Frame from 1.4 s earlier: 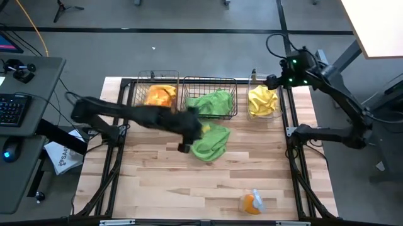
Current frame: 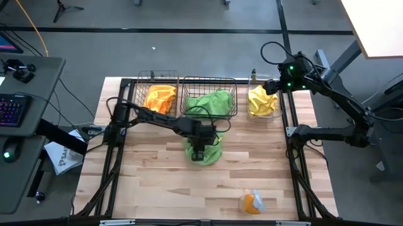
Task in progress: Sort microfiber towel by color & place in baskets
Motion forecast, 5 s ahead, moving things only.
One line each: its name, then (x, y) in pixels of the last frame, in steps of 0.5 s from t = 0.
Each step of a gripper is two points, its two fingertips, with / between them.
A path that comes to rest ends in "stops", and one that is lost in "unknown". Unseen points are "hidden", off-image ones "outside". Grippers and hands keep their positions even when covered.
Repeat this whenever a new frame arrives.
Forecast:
green microfiber towel: (204, 148) (208, 129) (211, 110) (213, 99) stops
robot's left gripper: (202, 148)/(202, 149) (212, 83)/(213, 83) (215, 96)/(215, 96) (212, 91)/(215, 96) (207, 95)/(209, 103) (177, 107)/(178, 115) (158, 114)/(159, 114) stops
robot's right gripper: (263, 88)/(274, 86) (260, 81)/(270, 79) (260, 78)/(270, 78) (260, 78)/(270, 78) (261, 82)/(271, 80) (250, 105)/(257, 99) (258, 113)/(258, 112) (266, 117)/(266, 117) (254, 127)/(254, 127) (260, 134)/(260, 134) (259, 134)/(259, 134)

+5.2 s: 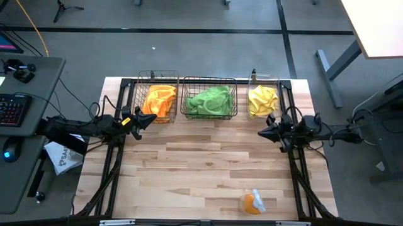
robot's left gripper: (157, 116)/(157, 116) (157, 117)/(157, 117) (157, 117)/(157, 117) (157, 117)/(157, 117) (154, 116)/(154, 116) (158, 136)/(158, 136) stops

